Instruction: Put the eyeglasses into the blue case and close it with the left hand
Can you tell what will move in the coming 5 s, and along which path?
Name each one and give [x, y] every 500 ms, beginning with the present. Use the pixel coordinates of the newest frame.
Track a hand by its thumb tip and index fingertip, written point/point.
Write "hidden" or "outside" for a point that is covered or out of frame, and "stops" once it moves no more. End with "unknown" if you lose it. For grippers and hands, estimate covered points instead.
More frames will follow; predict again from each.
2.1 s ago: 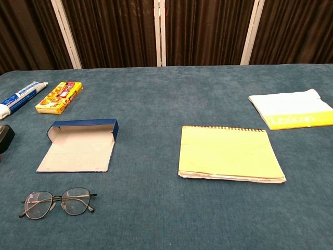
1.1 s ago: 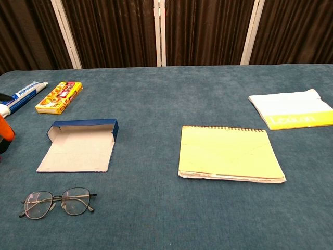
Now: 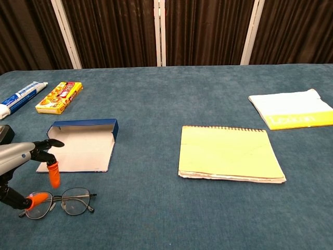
wire-frame eyeglasses: [58, 203] [58, 203] [57, 204] [57, 193] [63, 165] [65, 128] [76, 133] [78, 135] [81, 138] [82, 138] [83, 137]
left robot hand: [47, 195]/[56, 187] [52, 198]/[58, 193] [55, 200]/[58, 197] [53, 190]/[55, 188] [58, 161]/[59, 159] [60, 123]/[61, 121] [75, 130]/[75, 128] [76, 132]/[78, 120] [77, 140]/[87, 88] [82, 141]/[94, 91] [86, 141]/[97, 92]

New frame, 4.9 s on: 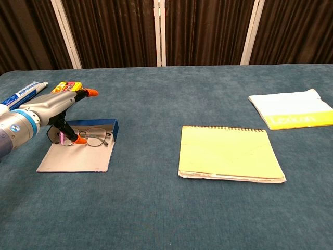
wire-frame eyeglasses: [83, 137] [84, 135] [84, 135] [86, 135] [88, 134] [88, 133] [88, 133] [88, 133] [88, 133] [88, 133] [90, 129]
blue glasses case: [79, 145] [79, 145] [79, 145] [79, 145] [79, 145] [79, 145] [79, 145] [79, 145] [79, 145] [80, 145] [82, 137]
left robot hand: [86, 142]/[97, 93] [85, 137]/[97, 89] [70, 140]/[85, 91] [70, 143]/[84, 95] [68, 139]/[82, 92] [56, 151]/[76, 111] [60, 168]/[80, 139] [70, 172]/[88, 147] [73, 173]/[91, 149] [74, 173]/[91, 149] [73, 161]/[89, 147]

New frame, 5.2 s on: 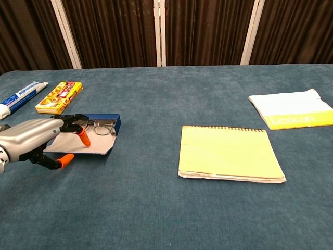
wire-frame eyeglasses: [91, 127] [91, 127] [91, 127] [79, 139] [65, 160] hidden hidden hidden hidden hidden hidden
blue glasses case: [83, 134] [84, 131] [84, 131] [73, 141] [58, 159] [58, 168] [61, 170] stops
left robot hand: [73, 155]/[88, 145] [74, 140]/[87, 131] [75, 145]/[82, 141] [55, 144]/[60, 141] [40, 153]/[45, 150] [44, 160]/[57, 153] [42, 166]/[70, 126] [44, 177]/[78, 129] [51, 182]/[78, 152] [50, 181]/[77, 144] [48, 180]/[87, 124]

